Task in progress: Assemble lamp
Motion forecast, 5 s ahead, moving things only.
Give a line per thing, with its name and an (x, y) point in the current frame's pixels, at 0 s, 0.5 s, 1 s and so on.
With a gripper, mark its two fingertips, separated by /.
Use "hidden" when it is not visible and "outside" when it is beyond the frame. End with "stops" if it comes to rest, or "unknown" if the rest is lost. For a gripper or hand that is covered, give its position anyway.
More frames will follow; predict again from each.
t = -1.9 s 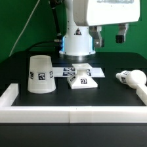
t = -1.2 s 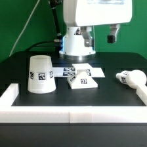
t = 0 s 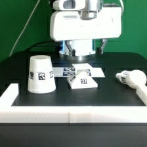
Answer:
white lamp base: (82, 78) (82, 78) (82, 78) (82, 78) (83, 78) (84, 79) (88, 81) (100, 89) (120, 97) (133, 101) (133, 102)
gripper: (74, 55)/(97, 54) (73, 60)/(94, 58) (70, 63)/(92, 61) (71, 67)/(92, 65) (71, 70)/(92, 68) (74, 69)/(90, 68) (79, 72)/(96, 70) (89, 79)/(108, 77) (109, 86)/(130, 85) (123, 91)/(145, 89) (122, 92)/outside

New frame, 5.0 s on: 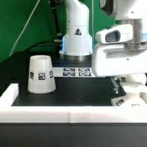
gripper: (122, 92)/outside (116, 79)/(142, 77) (125, 65)/outside (128, 66)/outside (132, 75)/(145, 70) (132, 74)/(145, 68) (132, 71)/outside (132, 72)/(146, 66) (130, 75)/(145, 68) (127, 82)/(142, 75) (128, 83)/(140, 77)

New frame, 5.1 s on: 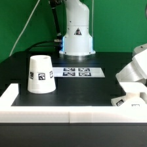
white lamp bulb: (133, 79) (132, 74) (129, 62) (126, 61) (126, 61) (131, 56) (127, 59) (128, 52) (131, 52) (133, 53) (137, 55)
gripper: (127, 83)/(140, 77) (126, 78)/(139, 72) (123, 65)/(136, 60) (118, 62)/(133, 57) (117, 62)/(133, 58) (121, 58)/(138, 56) (117, 57)/(134, 57) (120, 45)/(137, 45) (124, 47)/(141, 47) (124, 47)/(142, 48) (126, 51)/(145, 52)

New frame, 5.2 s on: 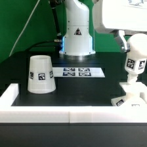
white lamp base: (133, 102) (133, 101) (132, 100) (132, 100) (131, 100) (131, 100) (131, 100) (131, 100) (131, 99) stops
white lamp bulb: (138, 56) (138, 59) (138, 63) (137, 67) (136, 67) (135, 67) (135, 67) (135, 67) (136, 66) stops
gripper: (128, 51)/(146, 52) (131, 52)/outside (130, 55)/outside (128, 61)/(146, 61) (125, 62)/(143, 63) (123, 62)/(145, 63) (126, 50)/outside (125, 53)/(146, 55) (131, 54)/outside (127, 60)/outside (128, 61)/(146, 57)

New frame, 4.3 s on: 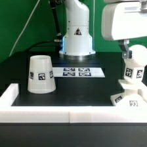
gripper: (129, 57)/outside (126, 61)/outside (128, 61)/(146, 58) (124, 60)/outside (123, 59)/outside (125, 59)/(146, 60) (127, 59)/(140, 62) (127, 57)/(146, 61) (124, 58)/outside (121, 59)/outside (127, 60)/outside

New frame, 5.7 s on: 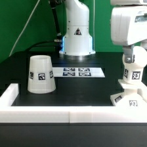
gripper: (131, 61)/(141, 56) (131, 62)/(139, 57) (125, 61)/(142, 58) (121, 60)/(144, 59) (119, 60)/(144, 60) (122, 58)/(145, 61) (129, 57)/(144, 62) (128, 57)/outside (125, 59)/outside (121, 60)/outside (123, 62)/(146, 58)

